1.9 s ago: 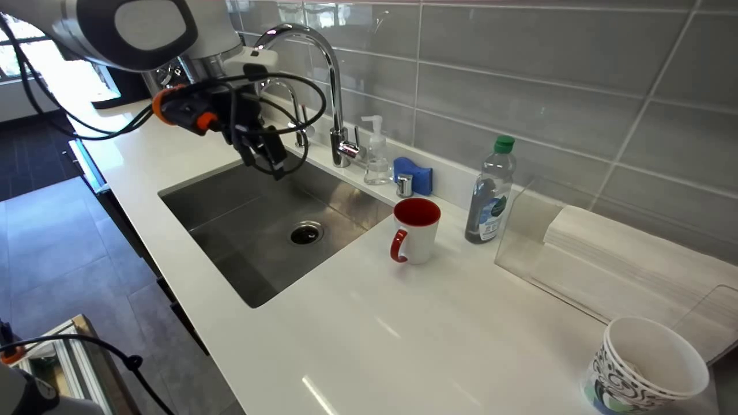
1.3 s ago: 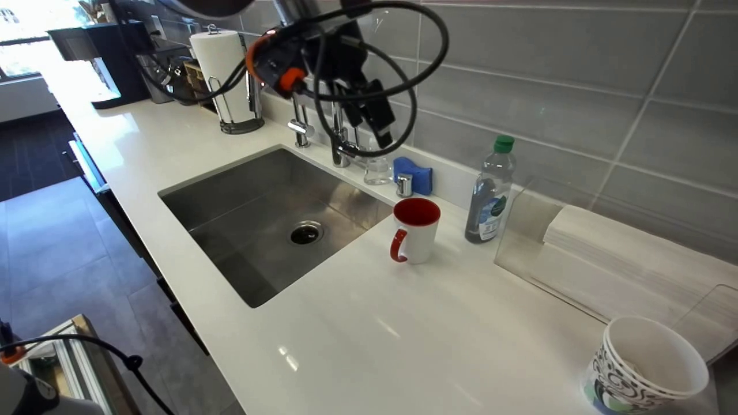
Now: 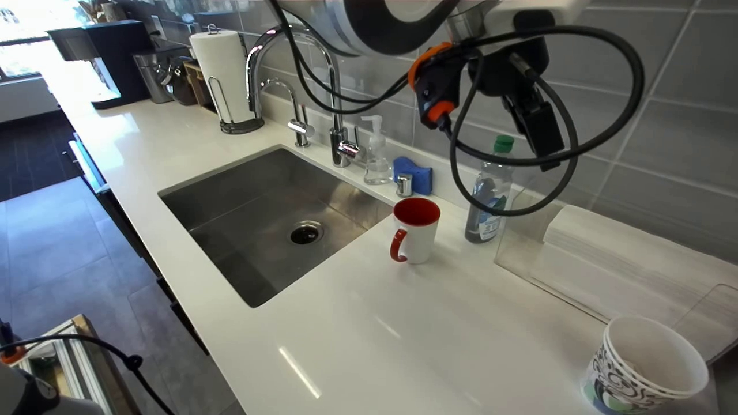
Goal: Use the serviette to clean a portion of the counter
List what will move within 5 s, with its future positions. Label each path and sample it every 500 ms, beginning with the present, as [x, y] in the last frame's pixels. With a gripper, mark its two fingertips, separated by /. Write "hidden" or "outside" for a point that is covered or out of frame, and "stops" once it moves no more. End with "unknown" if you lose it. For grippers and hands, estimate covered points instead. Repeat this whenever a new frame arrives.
gripper: [551, 167]/[528, 132] [588, 192]/[567, 153] [605, 209]/[589, 174] [602, 220]/[596, 206] [590, 229]/[587, 220] [586, 230]/[586, 229] [585, 231]/[584, 231] [584, 233]/[583, 233] [584, 232]/[584, 231] [599, 215]/[599, 215] [605, 213]/[603, 207]

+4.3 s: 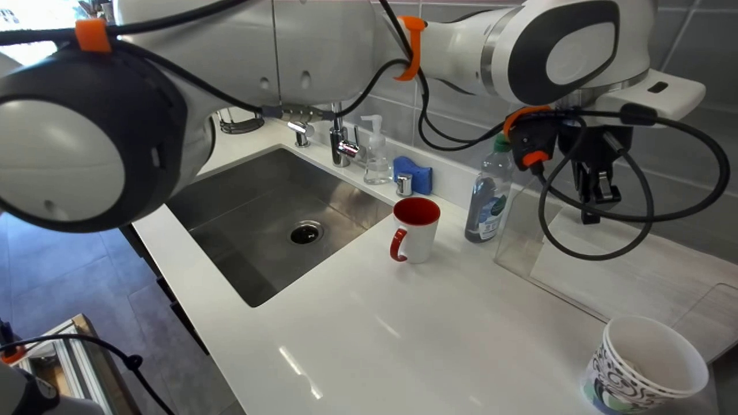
gripper: [592, 224]/[591, 223] [607, 208]/[607, 207] [596, 221]/[588, 204] [580, 235]/[572, 213] [576, 226]/[574, 222] [580, 222]/[579, 220] [585, 218]/[584, 216] [588, 214]/[587, 212] [590, 216]/[587, 209] [590, 216]/[588, 210] [584, 223]/[581, 217]

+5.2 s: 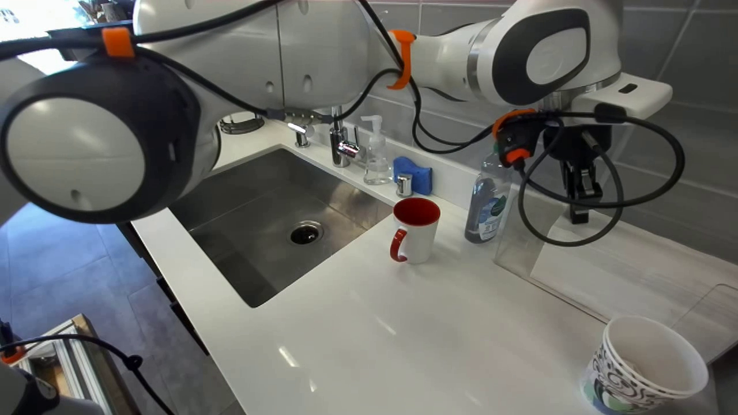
white paper serviette: [649, 254] [650, 249] [652, 235] [633, 227] [486, 220] [425, 234] [402, 249] [386, 269] [376, 295] [382, 292] [391, 285]
gripper: [581, 224]/[580, 220] [582, 218]/[582, 218] [600, 186]/[600, 186] [560, 174]/[560, 174] [456, 172]/[456, 172] [391, 182]/[391, 182] [389, 183]/[389, 183] [364, 215]/[364, 214] [348, 245]/[348, 245] [357, 234]/[357, 234] [366, 233]/[366, 232]

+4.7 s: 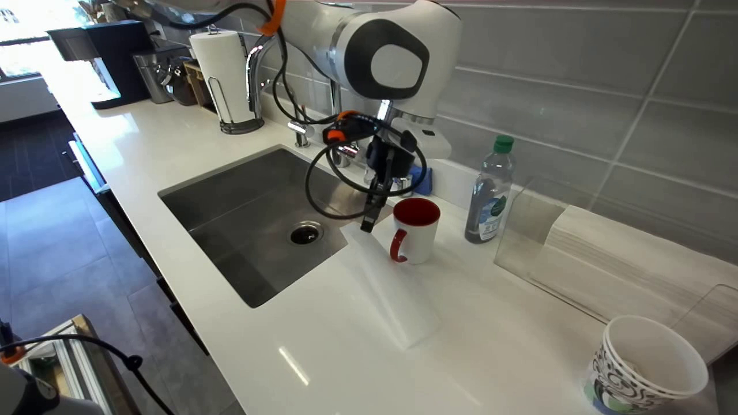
gripper: [367, 232]/[367, 232] [358, 235]/[361, 230] [345, 234]/[346, 218] [366, 235]/[351, 217] [374, 236]/[356, 217] [375, 258]/[354, 231] [383, 269]/[359, 237] [385, 275]/[362, 248] [385, 266]/[375, 256] [383, 262]/[383, 262] [380, 259]/[380, 259]

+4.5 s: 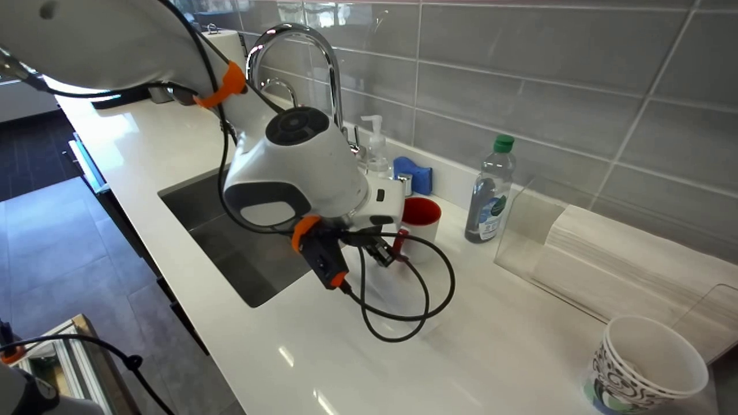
white paper serviette: [394, 282] [386, 273] [378, 263] [378, 266] [383, 276] [389, 267] [371, 253] [369, 261] [374, 299] [389, 294] [384, 275]
gripper: [383, 262]/[383, 262] [380, 259]/[379, 259] [365, 245]/[365, 245] [354, 247]/[353, 247] [368, 260]/[368, 259] [384, 253]/[383, 253] [364, 237]/[364, 237] [359, 246]/[358, 246] [364, 273]/[364, 273] [374, 271]/[374, 271] [377, 252]/[377, 252]

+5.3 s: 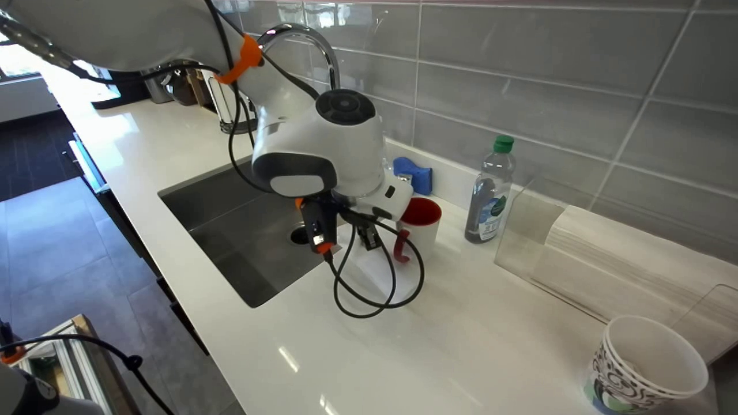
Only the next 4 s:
white paper serviette: [377, 262] [368, 266] [379, 282] [396, 281] [398, 272] [395, 271] [392, 273] stops
gripper: [367, 243]/[366, 243] [351, 248]/[351, 248] [364, 262]/[364, 262] [393, 260]/[393, 260] [389, 252]/[388, 251] [386, 255]/[378, 238] [386, 258]/[367, 227] [375, 248]/[349, 221] [338, 214]/[299, 189]

